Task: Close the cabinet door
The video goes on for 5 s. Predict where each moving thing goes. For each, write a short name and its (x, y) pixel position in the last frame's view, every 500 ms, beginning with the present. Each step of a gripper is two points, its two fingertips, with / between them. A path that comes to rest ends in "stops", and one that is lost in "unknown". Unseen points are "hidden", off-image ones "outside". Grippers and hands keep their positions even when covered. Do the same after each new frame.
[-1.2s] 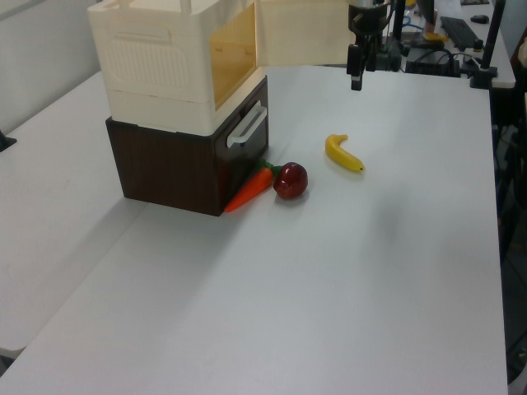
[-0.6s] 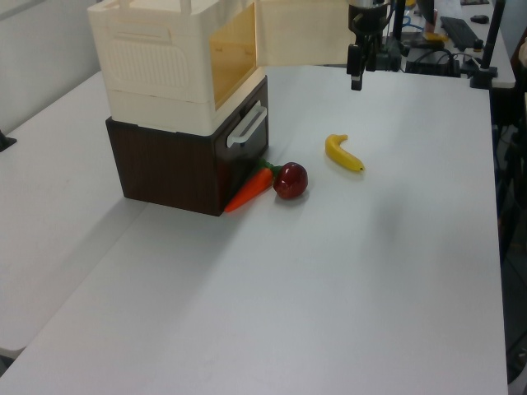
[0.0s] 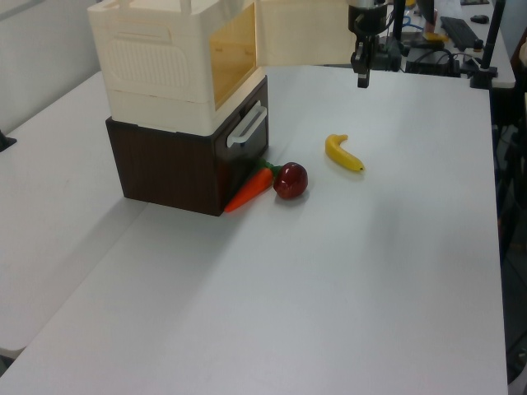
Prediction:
cream cabinet door: (311, 31) (311, 31) (311, 31) (311, 31) (311, 31) (312, 34) (281, 43) (246, 51) (237, 50) stops
gripper: (364, 88)/(363, 90) (361, 83)/(361, 83) (350, 10)/(350, 11) outside outside (340, 18)/(339, 18) (308, 47)/(308, 47) (257, 52)/(257, 52) (241, 47)/(241, 47) (263, 74)/(263, 75) (337, 93)/(337, 93)

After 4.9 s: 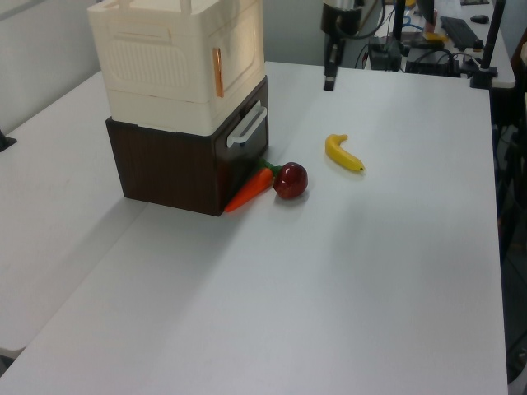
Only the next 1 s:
gripper: (324, 91)/(324, 91) (378, 77)/(378, 77) (387, 66)/(382, 79)

